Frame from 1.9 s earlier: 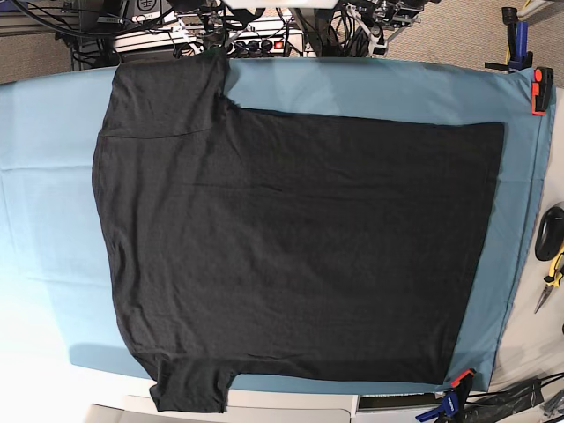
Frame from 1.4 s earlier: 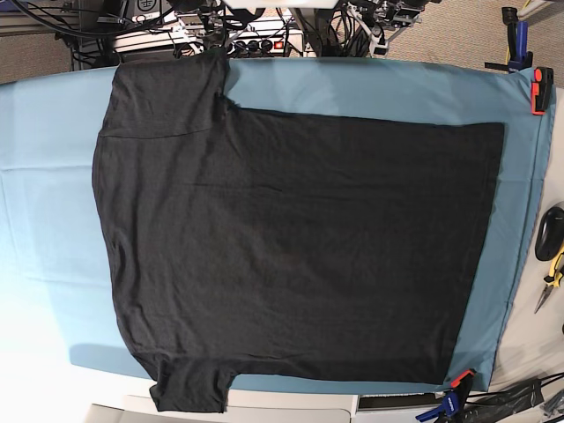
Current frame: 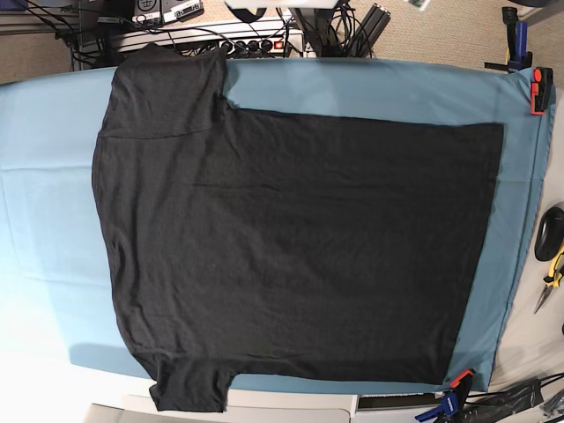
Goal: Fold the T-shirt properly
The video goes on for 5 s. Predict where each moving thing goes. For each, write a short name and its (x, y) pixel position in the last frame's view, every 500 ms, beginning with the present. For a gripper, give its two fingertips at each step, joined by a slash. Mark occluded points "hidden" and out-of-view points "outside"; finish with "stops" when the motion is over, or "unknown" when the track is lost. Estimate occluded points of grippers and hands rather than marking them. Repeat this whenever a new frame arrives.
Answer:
robot's left gripper: outside (374, 31)/(364, 23) (381, 54)/(372, 45) (388, 72)/(379, 63) (384, 80)/(375, 71) (387, 89)/(377, 80) (402, 100)/(392, 91) (496, 148)/(483, 144) (508, 156)/(497, 157) (486, 159)/(474, 159) (480, 155)/(475, 155)
robot's right gripper: outside (8, 96)/outside (61, 115)/(51, 99) (120, 111)/(108, 105) (109, 105)/(95, 98) (137, 123)/(126, 117) (142, 111)/(138, 109) stops

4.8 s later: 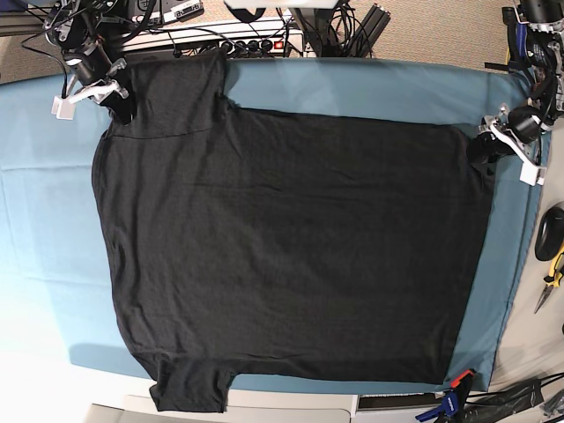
black T-shirt: (279, 236) (279, 236) (281, 232) (279, 220) (277, 208) (275, 197) (273, 186) (272, 181) (273, 185) (272, 201) (270, 208)
robot's left gripper: (484, 157)/(472, 157) (478, 154)/(477, 154) (495, 129)/(494, 129) (493, 106)/(492, 106) (507, 89)/(506, 89) (506, 81)/(505, 81) (504, 69)/(503, 69) (502, 65)/(501, 65) (505, 79)/(503, 79) (489, 113)/(487, 113) (473, 148)/(472, 147)
robot's right gripper: (141, 109)/(140, 108) (146, 107)/(145, 107) (143, 77)/(143, 77) (115, 66)/(115, 66) (119, 38)/(118, 37) (79, 48)/(78, 48) (85, 30)/(84, 30) (85, 31)/(84, 31) (83, 68)/(82, 68) (127, 132)/(126, 132) (118, 170)/(117, 170)

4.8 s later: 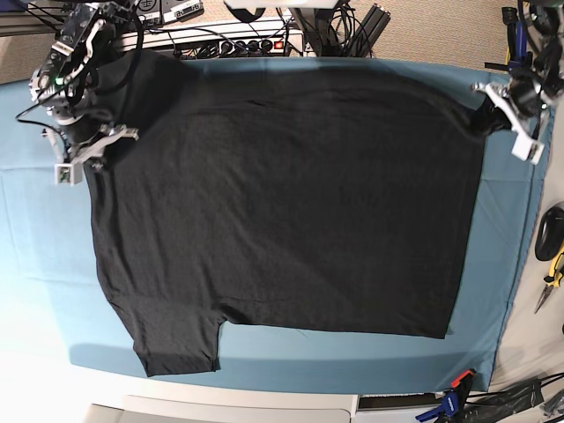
black T-shirt: (271, 203) (269, 215) (268, 225) (268, 228) (268, 245) (268, 247) (268, 249) stops
robot's left gripper: (479, 135)/(477, 135) (483, 159)/(481, 159) (501, 187)/(499, 186) (502, 187)/(500, 187) (512, 204)/(511, 203) (513, 208)/(511, 208) (498, 235)/(497, 234) (478, 248)/(477, 248) (479, 258)/(477, 257) (459, 251)/(457, 250) (481, 258)/(462, 250)
robot's right gripper: (112, 160)/(111, 160) (131, 190)/(130, 190) (143, 202)/(142, 202) (133, 204)/(132, 203) (117, 229)/(116, 228) (135, 241)/(135, 241) (136, 240)/(135, 240) (128, 243)/(127, 242) (115, 237)/(114, 237) (107, 233)/(106, 232) (117, 228)/(98, 221)

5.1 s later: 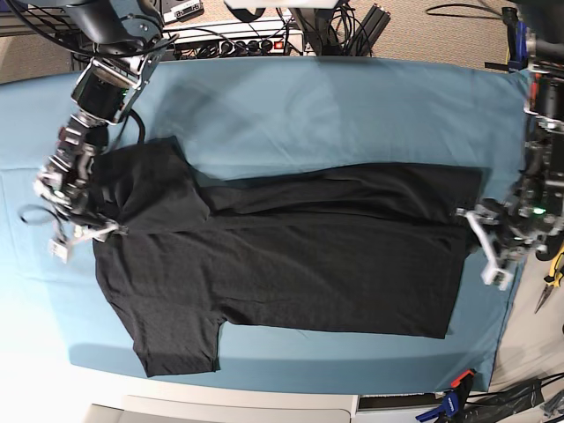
black T-shirt: (266, 253) (266, 253) (266, 253) (266, 253) (266, 253) (266, 253) (266, 253) (268, 246) (269, 240) (269, 224) (267, 200)
robot's left gripper: (488, 258)/(470, 250) (531, 269)/(512, 265) (526, 249)/(509, 245) (522, 233)/(504, 230) (499, 198)/(485, 200) (490, 195)/(478, 198) (476, 195)/(464, 197) (478, 187)/(477, 188) (493, 180)/(492, 180) (485, 147)/(484, 148) (501, 136)/(501, 136)
robot's right gripper: (116, 226)/(99, 217) (99, 193)/(91, 181) (110, 172)/(102, 162) (109, 165)/(108, 163) (109, 165)/(108, 164) (109, 165)/(108, 164) (109, 165)/(108, 164) (112, 164)/(111, 163) (81, 160)/(80, 160) (79, 119)/(78, 118) (46, 120)/(44, 119)

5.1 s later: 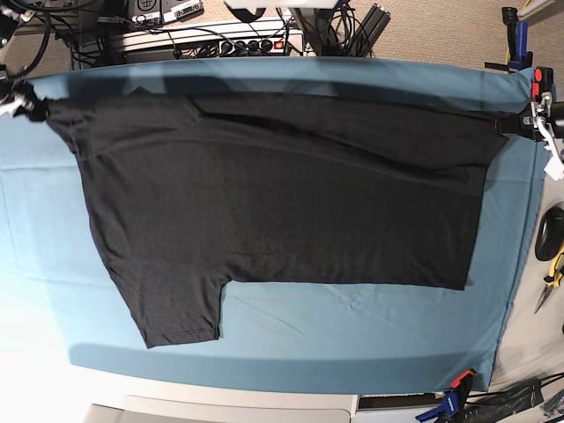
black T-shirt: (267, 196) (269, 179) stops
robot's left gripper: (504, 134)/(503, 134) (502, 109)/(502, 109) (504, 111)/(496, 110) (560, 156)/(551, 156) outside stops
robot's right gripper: (48, 113)/(47, 112) (68, 84)/(67, 83) (71, 85)/(63, 80) (41, 100)/(31, 96) (85, 61)/(74, 58) (114, 76)/(101, 74) (104, 77)/(91, 73) (96, 85)/(96, 85) (102, 86)/(89, 82) (123, 90)/(116, 89) (123, 92)/(123, 92)

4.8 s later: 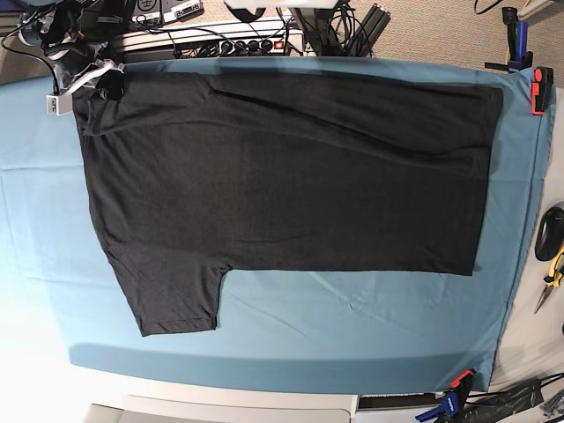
robot's right gripper: (124, 88)/(123, 88) (115, 103)/(114, 103) (126, 107)/(126, 107) (124, 114)/(124, 114) (123, 124)/(122, 124) (110, 130)/(109, 130) (113, 130)/(96, 129) (114, 94)/(99, 92) (98, 91)/(85, 84) (106, 103)/(95, 96) (127, 111)/(116, 105)

